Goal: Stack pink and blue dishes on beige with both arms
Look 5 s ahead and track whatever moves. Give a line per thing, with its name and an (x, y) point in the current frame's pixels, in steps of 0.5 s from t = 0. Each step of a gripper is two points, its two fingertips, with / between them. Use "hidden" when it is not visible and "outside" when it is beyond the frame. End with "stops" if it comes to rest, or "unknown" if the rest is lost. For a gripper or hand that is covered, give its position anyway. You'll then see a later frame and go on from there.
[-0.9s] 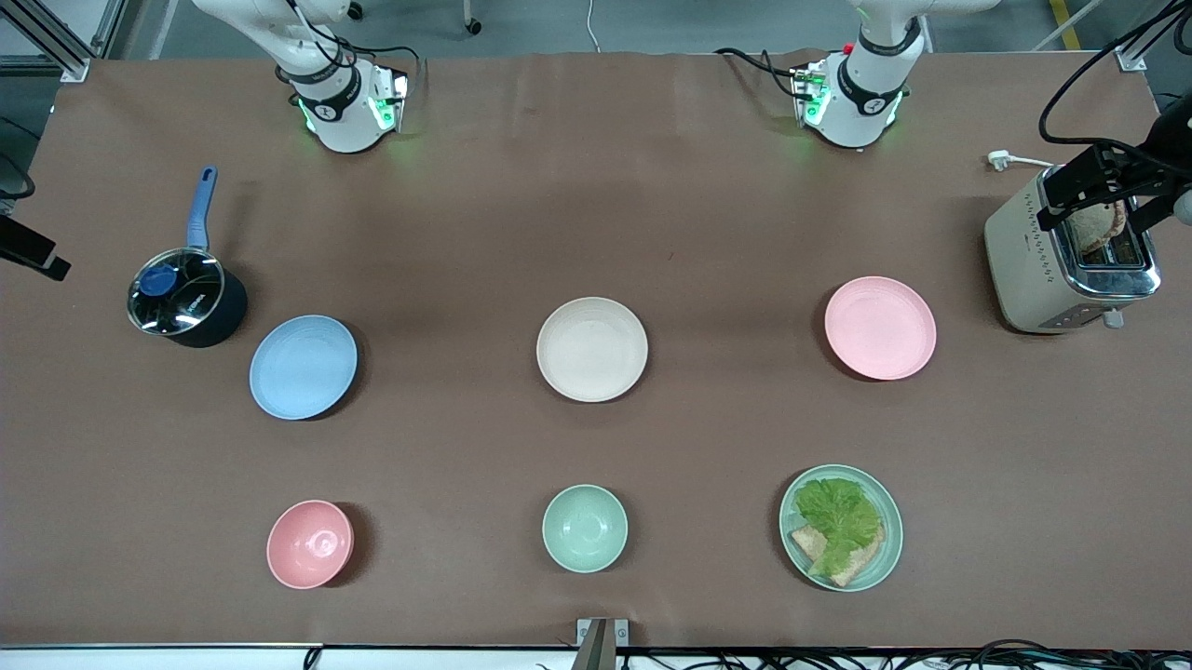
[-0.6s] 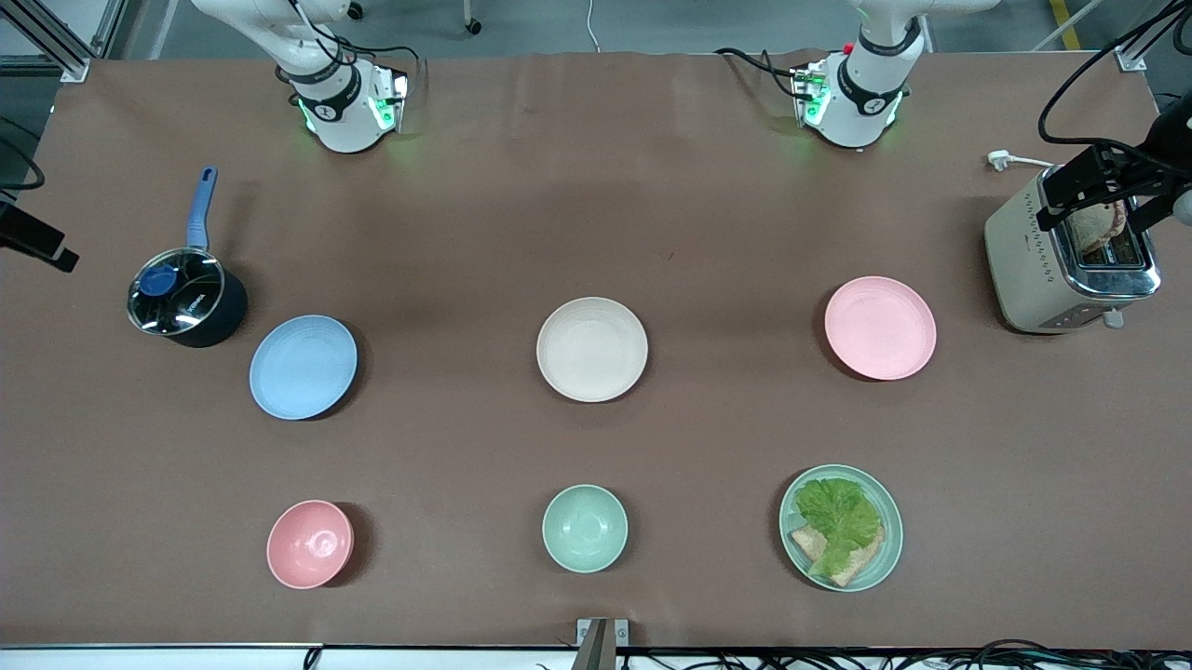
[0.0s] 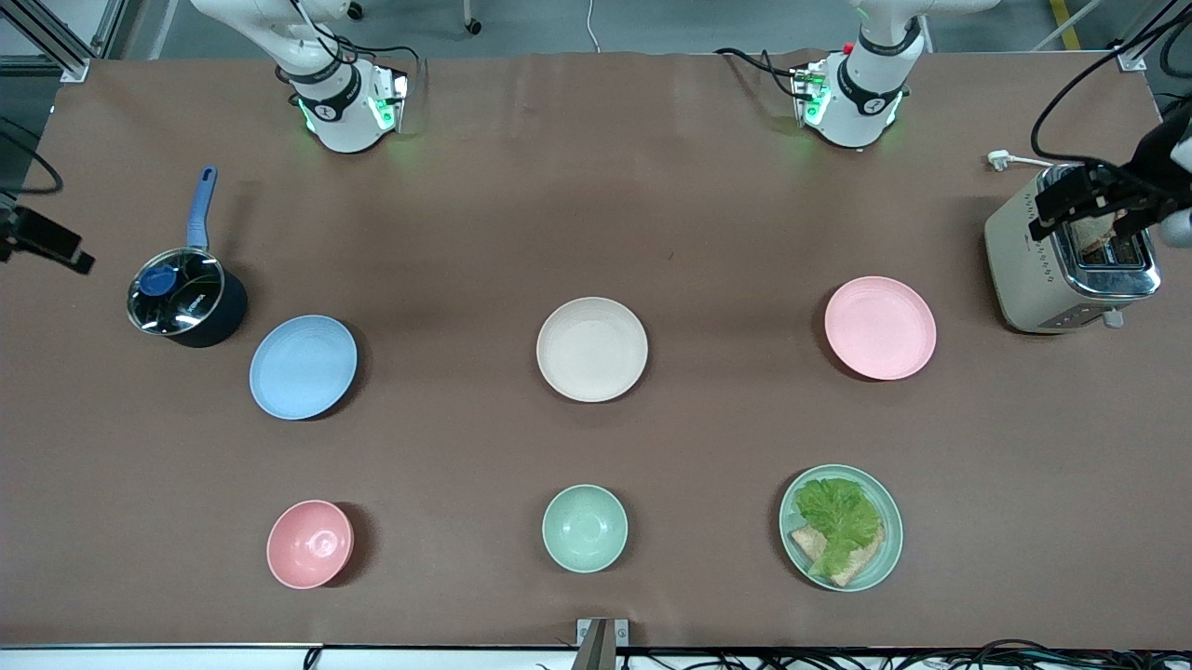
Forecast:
pink plate: (881, 328) (881, 328) (881, 328) (881, 328) (879, 328) (855, 337) (721, 335) (636, 336) (596, 346) stops
blue plate: (304, 367) (304, 367) (304, 367) (304, 367) (304, 367) (304, 367) (293, 367) (289, 367) (345, 367) (425, 360) (505, 351)
robot's left gripper: (1036, 233)/(1115, 232) (985, 307)/(1044, 308) (924, 320)/(965, 322) (914, 323)/(943, 324) (928, 327)/(932, 327) (909, 334)/(912, 334) (768, 327)/(771, 327) (677, 326)/(680, 326) (635, 334)/(638, 334) (628, 338)/(662, 332) (695, 350)/(747, 341)
robot's right gripper: (11, 254)/(86, 266) (122, 338)/(179, 339) (200, 358)/(238, 354) (231, 369)/(264, 362) (248, 367)/(268, 363) (262, 365)/(271, 364) (257, 364)/(259, 363) (216, 357)/(218, 358) (300, 354)/(303, 354) (369, 350)/(372, 350) (448, 340)/(450, 340)

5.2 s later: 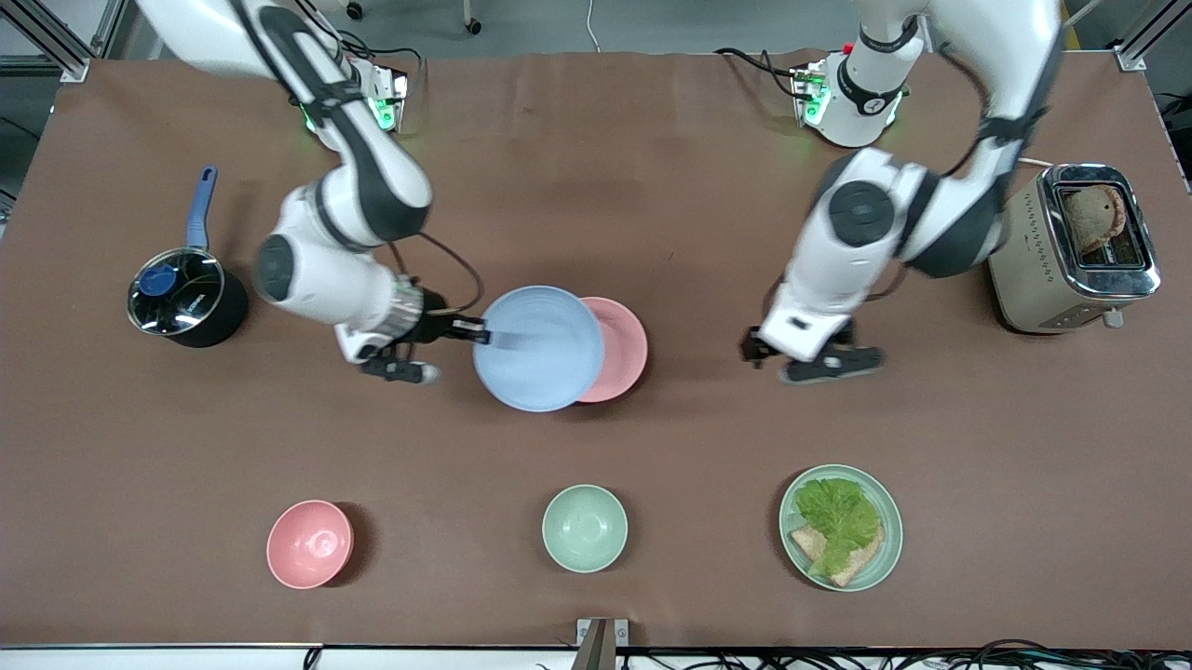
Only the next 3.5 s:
blue plate: (538, 348) (578, 341) (592, 340) stops
robot's left gripper: (754, 363)/(810, 353) (901, 350)/(967, 342) (1031, 239)/(1114, 239) (1065, 200)/(1154, 200) (1038, 212)/(1125, 212) (1045, 212)/(1130, 210) (1036, 197)/(1120, 197) (1029, 198)/(1113, 199)
robot's right gripper: (483, 338)/(486, 338) (546, 330)/(548, 331) (542, 329)/(544, 329) (527, 329)/(555, 331) (373, 340)/(424, 344) (153, 308)/(213, 325) (28, 256)/(97, 272) outside/(58, 259)

